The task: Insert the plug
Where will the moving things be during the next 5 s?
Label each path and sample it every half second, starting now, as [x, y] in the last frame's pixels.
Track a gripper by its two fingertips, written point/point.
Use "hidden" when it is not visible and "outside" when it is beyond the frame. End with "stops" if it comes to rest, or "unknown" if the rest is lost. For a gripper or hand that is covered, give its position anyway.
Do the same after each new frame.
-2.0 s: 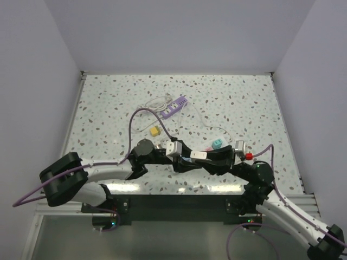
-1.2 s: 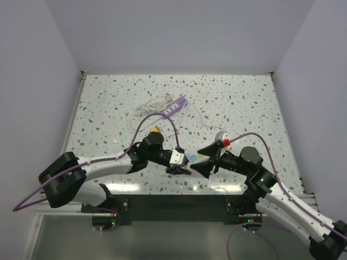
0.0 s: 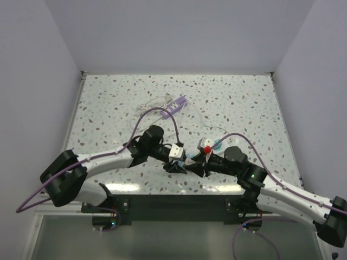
white power strip with coloured sockets: [199, 155] [199, 155] [199, 155] [199, 155] [199, 155] [199, 155] [196, 152] [190, 146] stops
white plug adapter: [190, 162] [201, 150] hidden hidden hidden hidden hidden hidden hidden hidden hidden
robot's left gripper: [190, 163]/[187, 173] [181, 143]/[184, 158] [178, 145]/[185, 159] [182, 145]/[189, 159] [184, 146]/[191, 159] [185, 150]/[189, 158] [182, 151]/[185, 156] [178, 145]/[181, 150] stops
robot's right gripper: [186, 166]/[188, 161] [200, 149]/[205, 145] [207, 149]/[212, 147] [209, 148]/[214, 146] [207, 145]/[212, 143] [207, 148]/[213, 146] [203, 146]/[208, 143] [199, 143]/[204, 140] [198, 137]/[203, 134] stops

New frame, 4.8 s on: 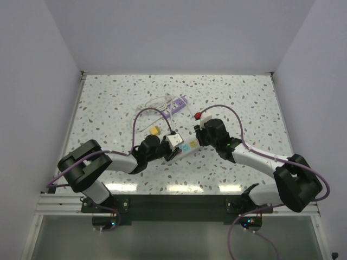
white power strip with coloured sockets: [191, 145] [190, 145] [189, 144] [188, 143] [186, 142] [184, 140] [182, 139] [183, 139] [188, 145] [190, 145] [191, 145]
robot's left gripper: [178, 145]/[181, 150] [178, 145]/[181, 149] [175, 143]/[179, 148] [174, 142]/[178, 147] [173, 142]/[176, 146] [172, 141]/[175, 145] [170, 140]/[174, 144] [170, 140]/[174, 144] [176, 145]/[179, 149] [177, 143]/[183, 152] [167, 124]/[181, 136]
robot's right gripper: [197, 136]/[201, 133] [197, 137]/[202, 135] [195, 136]/[201, 134] [194, 135]/[199, 133] [192, 135]/[198, 133] [190, 133]/[196, 132] [187, 132]/[193, 130] [187, 131]/[193, 130] [189, 145]/[203, 140] [197, 138]/[215, 134] [200, 139]/[218, 133]

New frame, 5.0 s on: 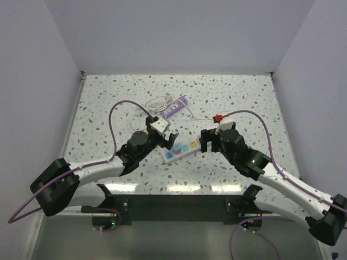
yellow plug adapter: [152, 129] [152, 129] hidden hidden hidden hidden [173, 134] [166, 135] [165, 141] [167, 140] [174, 137]
robot's left gripper: [162, 122]/[177, 133] [141, 125]/[157, 130] [144, 125]/[159, 130] [147, 123]/[159, 128] [153, 124]/[161, 126] [164, 114]/[171, 116] [173, 123]/[177, 123] [165, 126]/[167, 125] [165, 133]/[166, 131] [165, 135]/[166, 132] [162, 134]/[164, 134]
robot's right gripper: [200, 139]/[218, 133] [200, 141]/[217, 135] [199, 142]/[216, 136] [199, 142]/[216, 136] [196, 142]/[212, 135] [181, 142]/[194, 133] [168, 147]/[180, 137] [163, 144]/[175, 134] [160, 145]/[171, 135] [162, 139]/[166, 136] [167, 139]/[172, 135]

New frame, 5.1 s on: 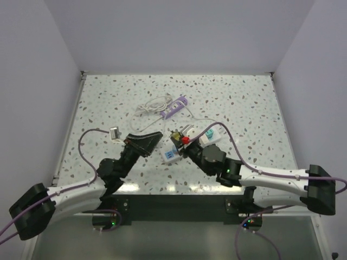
yellow plug adapter: [176, 136] [174, 154] hidden hidden hidden hidden hidden hidden hidden hidden hidden
robot's left gripper: [160, 132]/[162, 133] [175, 137]/[179, 144] [170, 145]/[174, 154] [173, 150]/[177, 158] [177, 153]/[179, 160] [181, 155]/[183, 162] [179, 152]/[182, 159] [177, 155]/[181, 160] [176, 154]/[179, 160] [174, 162]/[176, 168] [174, 153]/[176, 158]
robot's right gripper: [171, 137]/[176, 133] [171, 157]/[173, 151] [174, 159]/[175, 152] [175, 159]/[177, 153] [176, 161]/[177, 154] [178, 161]/[180, 155] [177, 158]/[179, 151] [177, 158]/[179, 151] [177, 157]/[178, 150] [180, 148]/[182, 142] [178, 149]/[181, 143]

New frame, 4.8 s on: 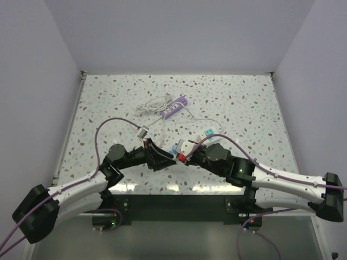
robot's left gripper: [173, 156]/[175, 161] [175, 151]/[177, 156] [176, 148]/[178, 153] [178, 148]/[180, 151] [178, 149]/[179, 152] [173, 144]/[173, 147] [167, 139]/[167, 144] [168, 140]/[167, 145] stops
robot's right gripper: [179, 149]/[182, 143] [177, 151]/[180, 145] [176, 153]/[179, 147] [176, 154]/[178, 148] [175, 154]/[178, 146] [180, 154]/[190, 135] [185, 147]/[198, 133] [174, 150]/[183, 138] [173, 151]/[178, 140] [173, 153]/[178, 142] [169, 152]/[172, 145]

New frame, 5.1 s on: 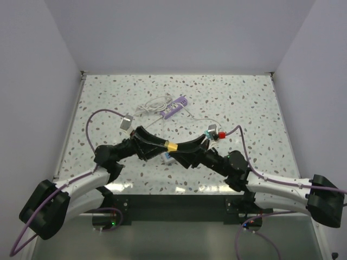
yellow plug adapter: [171, 146] [178, 142] [194, 133] [188, 141] hidden hidden hidden hidden hidden hidden hidden
robot's left gripper: [168, 142]/[167, 147] [170, 143]/[168, 150] [160, 137]/[164, 152] [155, 135]/[165, 148] [159, 139]/[170, 153] stops
robot's right gripper: [170, 152]/[173, 145] [178, 147]/[181, 141] [192, 134]/[199, 129] [190, 144]/[198, 140] [188, 146]/[195, 142] [190, 141]/[197, 137] stops

